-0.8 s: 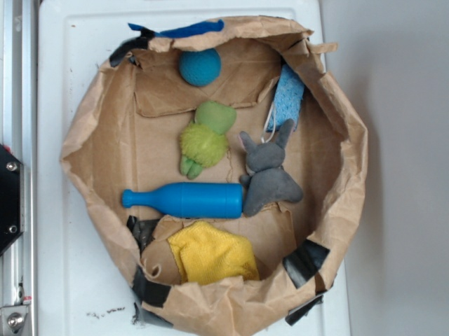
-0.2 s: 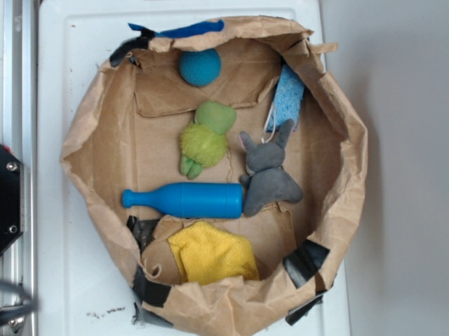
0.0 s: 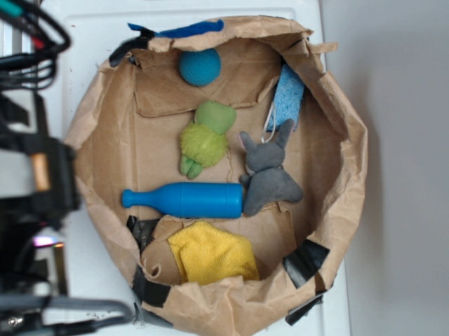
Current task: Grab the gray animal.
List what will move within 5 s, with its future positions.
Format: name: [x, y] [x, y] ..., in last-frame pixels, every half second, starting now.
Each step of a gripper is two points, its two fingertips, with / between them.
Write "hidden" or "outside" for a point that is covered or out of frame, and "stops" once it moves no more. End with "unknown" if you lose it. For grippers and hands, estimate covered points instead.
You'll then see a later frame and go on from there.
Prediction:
robot's right gripper: [36, 168]/[37, 278] [182, 170]/[192, 267] [290, 167]/[319, 255] [296, 144]/[354, 222] [296, 144]/[354, 222] [230, 188]/[292, 258] [203, 203]/[264, 264] [210, 170]/[263, 224] [210, 169]/[264, 222] [197, 163]/[251, 206] [186, 171]/[237, 210]

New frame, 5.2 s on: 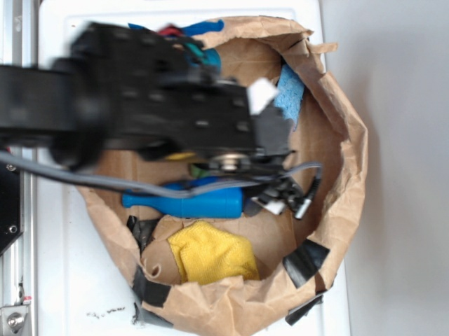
blue plastic bottle: [189, 200] [189, 200] [189, 200] [189, 200] [190, 201] [191, 200] [196, 195] [201, 189] [205, 184] stops
green plush toy: [206, 138] [216, 141] hidden hidden [222, 139] [223, 139] [226, 139] hidden hidden hidden hidden
robot's right gripper: [199, 177]/[251, 214] [218, 187]/[272, 222] [221, 186]/[275, 220] [223, 186]/[275, 221] [216, 193]/[265, 232] [217, 195]/[266, 235] [233, 202]/[279, 243] [242, 195]/[274, 225] [242, 198]/[265, 219] [227, 199]/[250, 220] [209, 192]/[231, 220]

